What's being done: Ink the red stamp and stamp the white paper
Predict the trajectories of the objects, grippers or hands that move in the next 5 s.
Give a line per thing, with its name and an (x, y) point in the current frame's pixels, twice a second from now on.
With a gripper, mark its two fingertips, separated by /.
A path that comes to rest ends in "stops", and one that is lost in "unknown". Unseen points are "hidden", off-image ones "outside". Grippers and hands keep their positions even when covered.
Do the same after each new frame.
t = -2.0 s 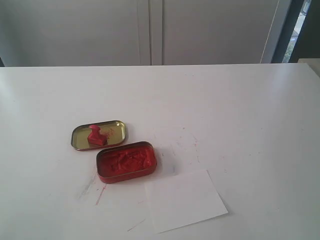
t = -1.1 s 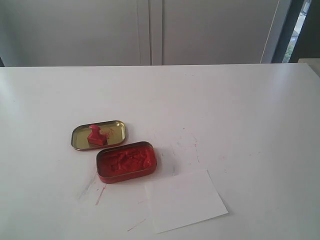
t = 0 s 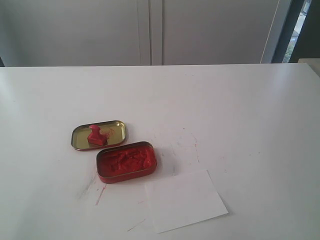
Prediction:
robot's left gripper: outside outside outside outside outside outside (24, 121)/(26, 121) (52, 107)/(54, 107) (66, 101)/(67, 101) (78, 106)/(78, 107) (79, 108)/(79, 109)

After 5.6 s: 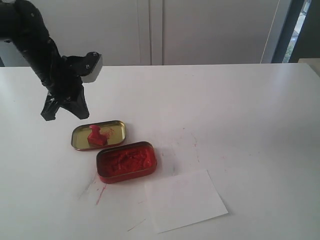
red stamp: (97, 136) (97, 136) (97, 136) (97, 136) (97, 137) (97, 137) (95, 126) (90, 122) (95, 136) (103, 153) (109, 164)
robot's left gripper: (94, 110)/(93, 112) (102, 112)/(100, 118) (103, 114)/(100, 124) (106, 124)/(103, 134) (108, 126)/(105, 136) (108, 127)/(105, 134) (107, 117)/(106, 124) (101, 109)/(103, 115) (106, 115)/(109, 121) (117, 141)/(120, 148) (124, 156)/(127, 163)

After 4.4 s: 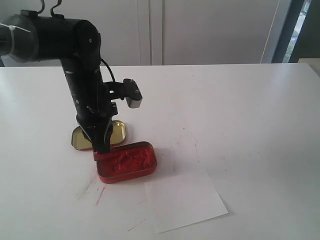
red stamp: (102, 151) (109, 163) (110, 166) (110, 167) (110, 166) (110, 156) (110, 153) (111, 152) (111, 149) (141, 160) (164, 173)
robot's left gripper: (114, 139)/(117, 146) (123, 155)/(127, 162) (124, 156)/(128, 164) (124, 157)/(128, 164) (124, 157)/(128, 165) (125, 144)/(129, 151) (126, 143)/(130, 150) (128, 139)/(132, 146) (125, 140)/(129, 146) (155, 150)/(160, 158) (176, 160)/(181, 169)

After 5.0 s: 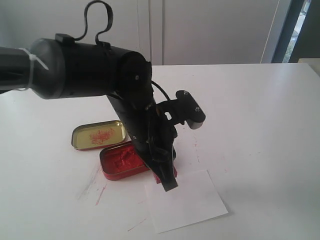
red stamp: (164, 173) (168, 183) (171, 190) (173, 190) (176, 190) (178, 190) (178, 190) (178, 190) (178, 190) (178, 190) (176, 188)
robot's left gripper: (176, 160)/(181, 169) (183, 175)/(189, 183) (184, 180)/(189, 189) (189, 177)/(195, 185) (188, 180)/(194, 188) (189, 182)/(195, 190) (188, 183)/(194, 191) (188, 184)/(194, 192) (188, 184)/(194, 192) (189, 184)/(195, 192) (190, 181)/(196, 189)

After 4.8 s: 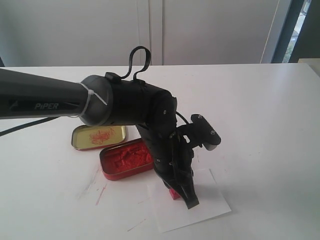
red stamp: (178, 190) (174, 185) (173, 183) (163, 149) (142, 146) (115, 150) (89, 154) (84, 162) (84, 168) (83, 171) (79, 172)
white paper sheet: (188, 200) (182, 205) stops
robot's left gripper: (190, 183)/(196, 191) (188, 173)/(194, 181) (187, 171)/(193, 179) (177, 140)/(184, 145) (135, 136)/(143, 136) (114, 146)/(120, 143) (84, 155)/(89, 151) (83, 161)/(88, 157) (83, 169)/(89, 164) (82, 171)/(87, 166) (75, 173)/(91, 162)

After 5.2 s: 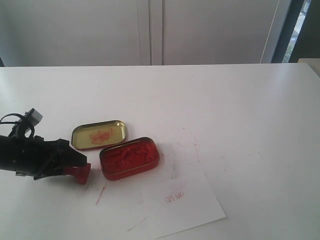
robot's left gripper: (70, 170)/(88, 159) (56, 155)/(73, 149) (65, 154)/(66, 153) (64, 148)/(66, 148) (43, 157)/(45, 157) (26, 154)/(28, 154) (34, 154)/(37, 154) (14, 152)/(17, 152) outside outside outside

